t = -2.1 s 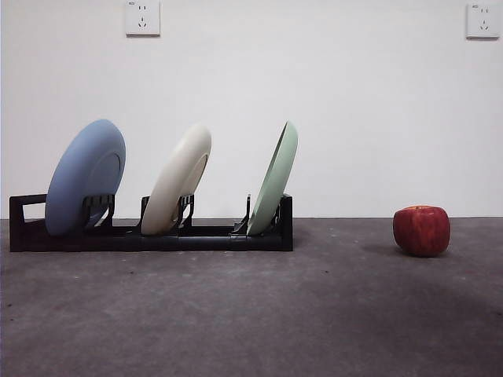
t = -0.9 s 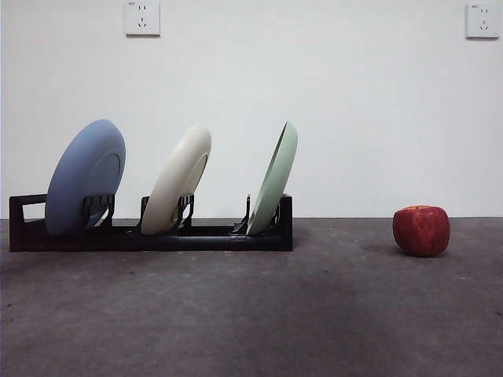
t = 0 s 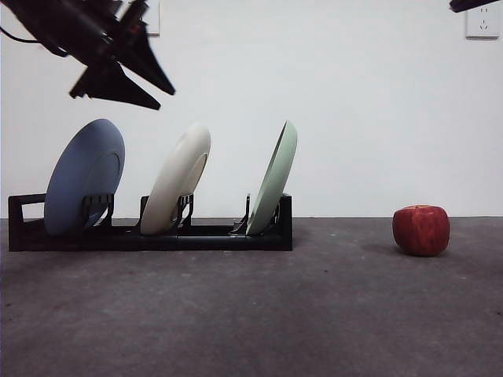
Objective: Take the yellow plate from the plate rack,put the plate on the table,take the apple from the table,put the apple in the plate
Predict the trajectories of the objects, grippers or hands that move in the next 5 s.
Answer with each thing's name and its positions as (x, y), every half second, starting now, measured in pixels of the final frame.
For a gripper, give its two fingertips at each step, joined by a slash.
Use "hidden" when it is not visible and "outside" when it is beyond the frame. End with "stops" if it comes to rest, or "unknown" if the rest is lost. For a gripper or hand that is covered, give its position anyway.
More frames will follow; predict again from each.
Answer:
pale yellow plate: (177, 180) (177, 180) (178, 180) (180, 175) (175, 118) (183, 41) (194, 71) (222, 161) (213, 250) (204, 299) (204, 299)
left gripper: (160, 108)/(174, 93) (175, 154)/(217, 133) (193, 170)/(207, 164) (185, 150)/(196, 150) (177, 77)/(188, 80) outside outside (232, 133)/(240, 142) (230, 248)/(232, 261) (220, 236)/(224, 251) (192, 17)/(201, 22)
right gripper: (450, 4)/(454, 10) outside outside outside outside outside outside outside outside outside (415, 145)/(490, 169)

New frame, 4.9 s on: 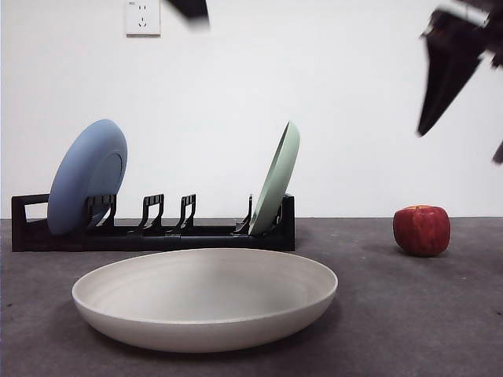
red apple: (421, 231) (424, 231) (425, 231) (427, 231) (417, 137) (232, 121) (191, 217) (197, 265) (202, 269) (194, 270) (194, 270)
right gripper: (420, 134)/(496, 162) (393, 188)/(465, 199) (387, 227)/(457, 235) (395, 241)/(453, 246) (380, 153)/(446, 151) (181, 145)/(270, 146) (141, 244)/(229, 236) (147, 294)/(236, 273) (148, 300)/(244, 285) (182, 154)/(286, 174) outside

